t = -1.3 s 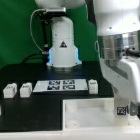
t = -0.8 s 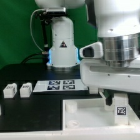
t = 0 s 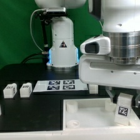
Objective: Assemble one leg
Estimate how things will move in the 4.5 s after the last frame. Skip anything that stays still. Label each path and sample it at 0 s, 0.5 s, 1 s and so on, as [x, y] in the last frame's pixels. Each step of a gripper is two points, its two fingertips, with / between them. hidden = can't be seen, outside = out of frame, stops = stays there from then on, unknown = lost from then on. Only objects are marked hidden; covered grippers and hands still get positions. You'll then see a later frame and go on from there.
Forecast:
white table leg with marker tags: [124, 110] [123, 111] [122, 111] [122, 110] stops
robot gripper: [115, 103]/[134, 106] [118, 102]/[125, 108] [121, 103]/[127, 112] [115, 103]/[134, 111] [105, 104]/[139, 106] [106, 106]/[129, 108] [113, 105]/[120, 110] [120, 104]/[114, 111] [121, 104]/[112, 113] [126, 89]/[126, 98]

